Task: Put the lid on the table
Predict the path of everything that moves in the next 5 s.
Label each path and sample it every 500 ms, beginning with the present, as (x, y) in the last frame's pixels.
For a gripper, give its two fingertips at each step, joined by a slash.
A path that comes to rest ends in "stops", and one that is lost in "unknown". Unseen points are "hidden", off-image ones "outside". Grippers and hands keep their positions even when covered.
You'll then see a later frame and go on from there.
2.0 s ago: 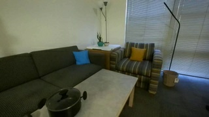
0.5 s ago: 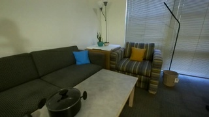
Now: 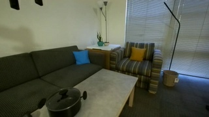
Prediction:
gripper: (41, 4)/(19, 8) (39, 6)/(20, 9) (52, 32)/(43, 29) (53, 33)/(45, 30) (60, 50)/(53, 47) (63, 64)/(56, 60) (64, 64)/(56, 60) (68, 76)/(61, 71) (67, 83)/(60, 78) (67, 82)/(60, 77) (67, 84)/(61, 79)

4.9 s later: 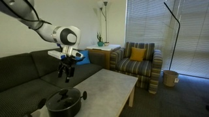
gripper: (67, 82)/(60, 78) (68, 87)/(61, 82) (68, 90)/(61, 85) (67, 91)/(60, 86) (66, 92)/(59, 87) (64, 94)/(56, 89) (64, 95)/(56, 92) (72, 90)/(64, 87) (71, 91)/(62, 89) (69, 95)/(60, 93) (69, 95)/(60, 93)

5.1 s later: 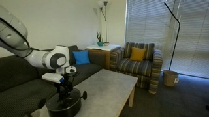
gripper: (69, 95)/(60, 93) (69, 95)/(60, 93) (68, 96)/(62, 94) (67, 95)/(62, 94) (67, 95)/(62, 94) (66, 91)/(62, 90) (66, 85)/(62, 84) (68, 86)/(61, 84) (70, 90)/(61, 87) (72, 93)/(63, 90) (71, 93)/(63, 90)

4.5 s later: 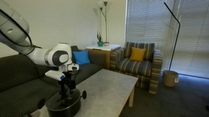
glass lid with black knob: (63, 99) (63, 99) (63, 99) (62, 99) (61, 100) (61, 100) (61, 99) (62, 95) (63, 91) (67, 93) (73, 97)
gripper: (72, 93)/(64, 90) (71, 93)/(63, 90) (69, 93)/(62, 90) (67, 94)/(63, 93) (65, 95)/(61, 94) (65, 95)/(62, 94) (65, 94)/(62, 92) (66, 90)/(63, 88) (67, 84)/(64, 83) (70, 84)/(67, 83) (77, 87)/(75, 85)

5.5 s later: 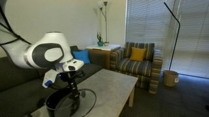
glass lid with black knob: (75, 104) (74, 112) (78, 115) (77, 113) (78, 115) (82, 115) (84, 116) stops
gripper: (78, 98)/(77, 94) (75, 111)/(74, 106) outside/(78, 115) (80, 115)/(78, 110) outside/(79, 113) outside/(82, 114) outside/(84, 116) outside/(85, 116) outside/(85, 110) (87, 111)/(85, 102) (81, 100)/(78, 92)

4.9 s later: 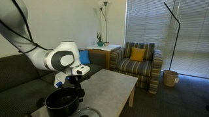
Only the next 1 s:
gripper: (82, 101)/(79, 93) (76, 97)/(72, 90) (74, 98)/(70, 91)

